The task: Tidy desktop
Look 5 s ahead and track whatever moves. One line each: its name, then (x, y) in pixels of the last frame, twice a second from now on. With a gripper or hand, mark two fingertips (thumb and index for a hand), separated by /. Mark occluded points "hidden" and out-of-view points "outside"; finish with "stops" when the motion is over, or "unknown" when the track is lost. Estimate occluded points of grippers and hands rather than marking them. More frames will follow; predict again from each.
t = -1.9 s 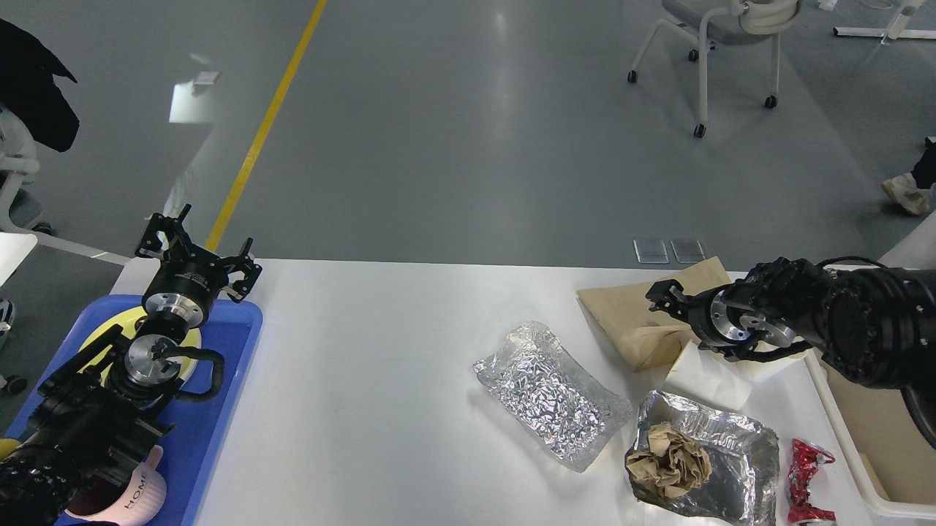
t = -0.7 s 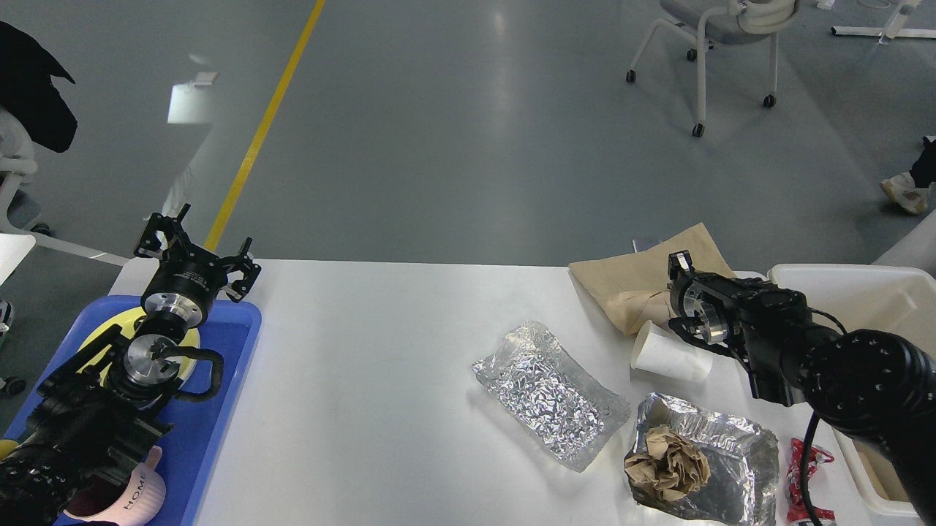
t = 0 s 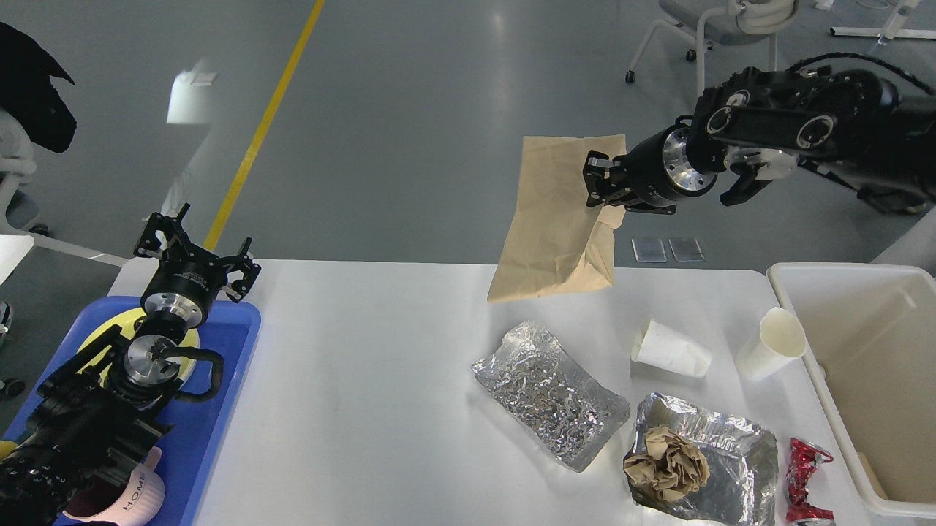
brown paper bag: (560, 219) (628, 264) (789, 281) (892, 312) (914, 377) (898, 418) (872, 445) stops
white paper cup: (772, 345) (772, 345) (774, 346) (788, 331) (797, 329) stops
robot's right gripper: (591, 201)/(591, 201) (629, 272)/(629, 272) (839, 260)/(839, 260) outside outside outside (927, 348)/outside (843, 232)/(897, 268) (653, 228)/(714, 250) (636, 326)/(703, 338) (722, 380)/(785, 412)

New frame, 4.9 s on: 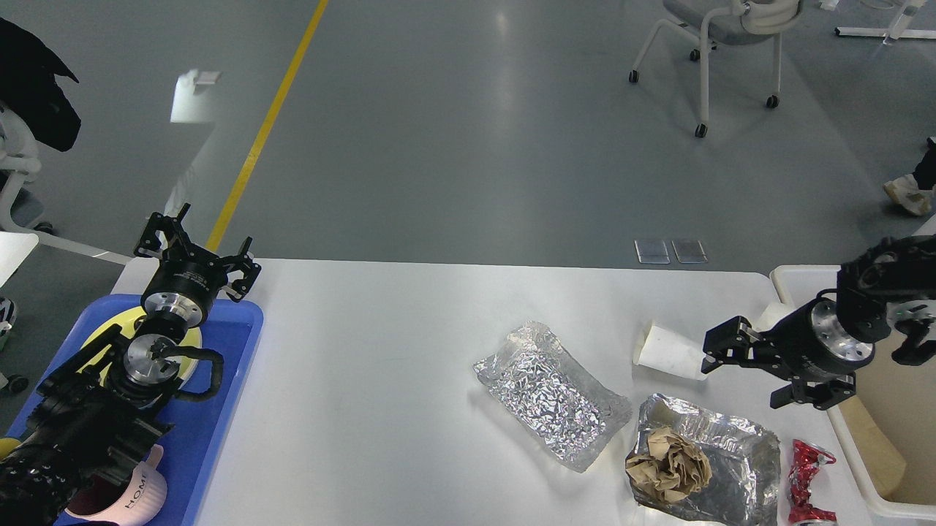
shiny foil tray: (705, 459) (705, 459) (705, 459) (701, 457) (684, 446) (673, 439) (687, 373) (641, 272) (544, 238) (567, 235) (709, 236)
crumpled brown paper ball: (668, 462) (668, 462) (668, 462) (666, 458) (651, 438) (635, 446) (646, 369) (605, 282) (505, 267) (529, 263) (663, 253)
crinkled foil sheet: (550, 396) (550, 396) (550, 396) (547, 394) (533, 387) (525, 383) stops
robot's right gripper: (710, 374)/(773, 405) (755, 433)/(815, 475) (728, 454)/(777, 498) (728, 476)/(749, 494) (725, 483)/(725, 483) (726, 482)/(726, 482) (745, 418)/(745, 418) (693, 300)/(693, 300) (615, 237)/(615, 237) (618, 242)/(618, 242) (820, 265)/(820, 265)

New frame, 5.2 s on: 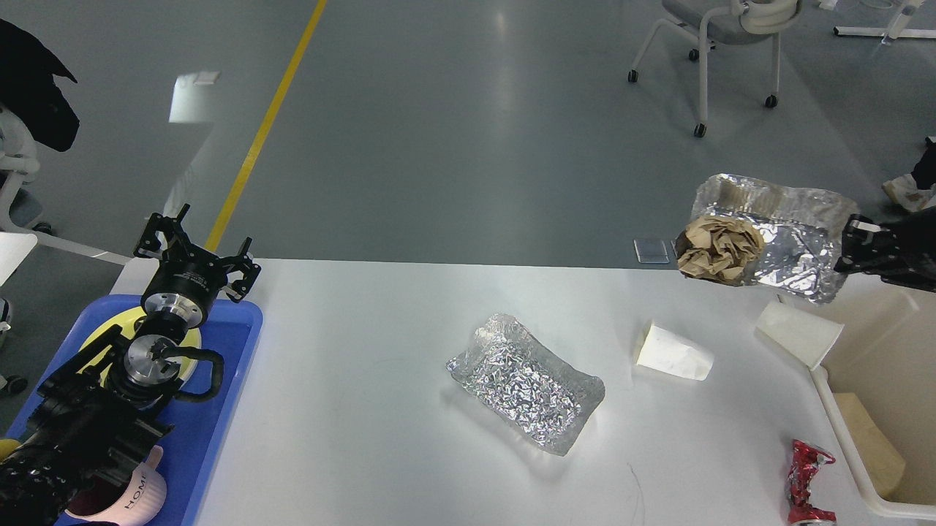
shiny foil tray: (771, 237) (923, 288) (933, 333) (881, 451) (880, 453) (880, 453) (880, 453) (880, 453) (880, 453) hidden hidden
crumpled brown paper ball: (721, 248) (887, 296) (907, 357) hidden hidden hidden hidden hidden hidden hidden hidden
white and pink pen: hidden hidden hidden (888, 117) (697, 57) (509, 41) (388, 22) hidden hidden hidden hidden
hand on the left: outside outside (882, 96)/(870, 114) (748, 48)/(745, 61) (727, 48)/(722, 60) outside outside outside outside outside outside
hand on the right: outside outside outside (886, 108)/(873, 134) (694, 53)/(680, 68) (505, 39)/(499, 55) (385, 7)/(380, 23) outside outside outside outside
robot's right gripper: (889, 282)/(889, 282) outside outside outside (851, 169)/(901, 208) (619, 141)/(673, 166) (541, 301)/(605, 312) (670, 345)/(733, 366) (744, 416)/(805, 448) (766, 459)/(818, 486) (775, 470)/(775, 470)

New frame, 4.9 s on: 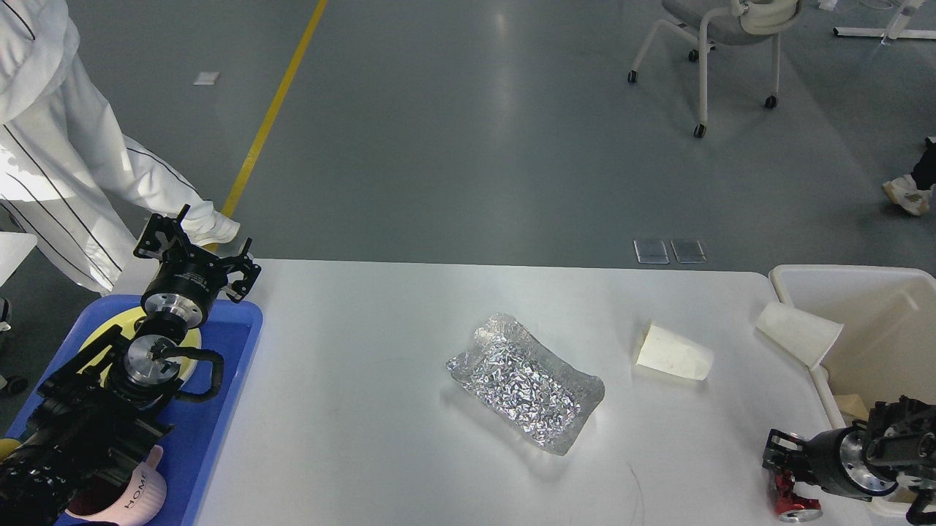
crushed red can: (796, 481) (796, 466) (787, 345) (641, 192) (637, 247) (760, 283) (873, 339) (875, 376) hidden hidden hidden
robot's right gripper: (775, 470)/(775, 470) (779, 460)/(779, 460) (769, 340)/(769, 340) (603, 193)/(603, 193) (518, 262)/(518, 262) (724, 268)/(724, 268) (862, 328)/(862, 328) (853, 339)/(903, 378) (799, 224)/(843, 260) (661, 88)/(705, 124) (538, 180)/(594, 209)

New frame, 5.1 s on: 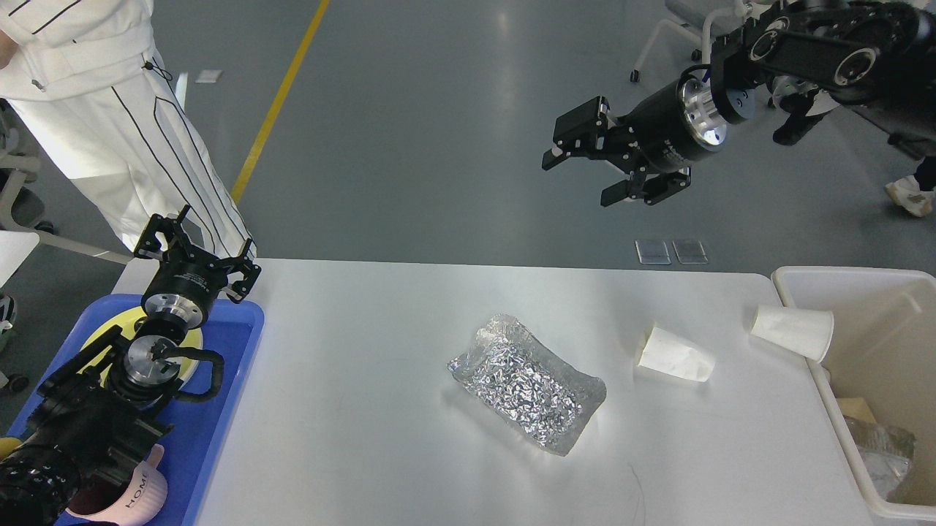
robot's right gripper: (530, 202)/(588, 229) (610, 267)/(667, 293) (769, 289)/(821, 323) (788, 307)/(832, 344) (786, 312)/(829, 349) (779, 312)/(821, 350) (770, 311)/(812, 349) (720, 250)/(760, 287) (619, 192)/(672, 222) (572, 307)/(631, 325) (553, 405)/(605, 433)

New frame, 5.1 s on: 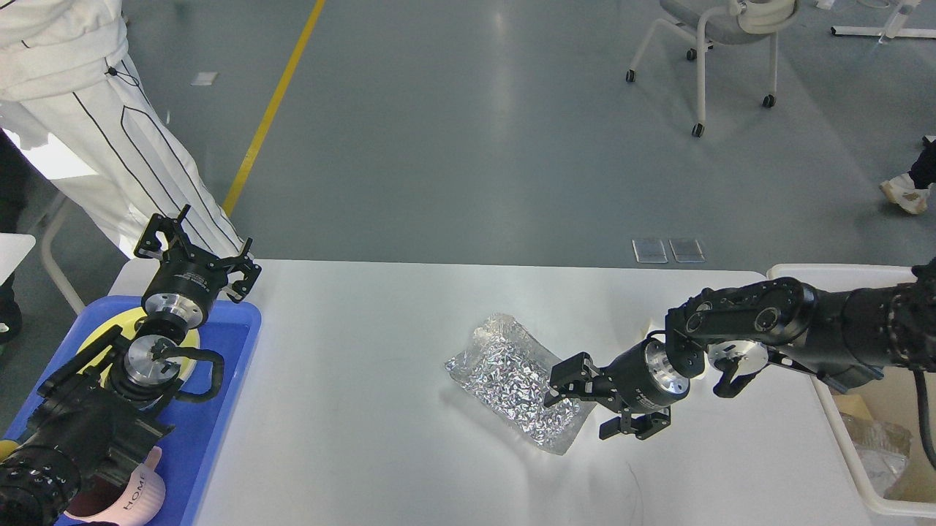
crinkled foil sheet: (525, 383) (515, 377) (504, 366) (523, 335) (542, 304) (534, 291) hidden hidden hidden hidden (929, 332)
white and pink pen: hidden hidden hidden hidden (170, 32) (230, 45) (333, 74) (435, 104) (537, 106) (570, 92) (639, 114)
hand on the left: outside outside outside outside (159, 38)/(171, 51) (216, 50)/(229, 63) (317, 77)/(326, 96) (417, 105)/(424, 129) (517, 107)/(511, 143) (565, 99)/(555, 135) (632, 124)/(632, 142)
hand on the right: outside outside outside outside (167, 23)/(181, 38) (227, 36)/(242, 48) (332, 61)/(344, 76) (438, 86)/(447, 103) (541, 86)/(546, 106) (570, 69)/(577, 92) (642, 93)/(644, 119)
robot's right gripper: (543, 405)/(594, 433) (559, 409)/(568, 415) (561, 396)/(561, 396) (563, 395)/(563, 395) (604, 310)/(604, 310) (593, 269)/(593, 269) (812, 239)/(812, 239) outside outside outside outside

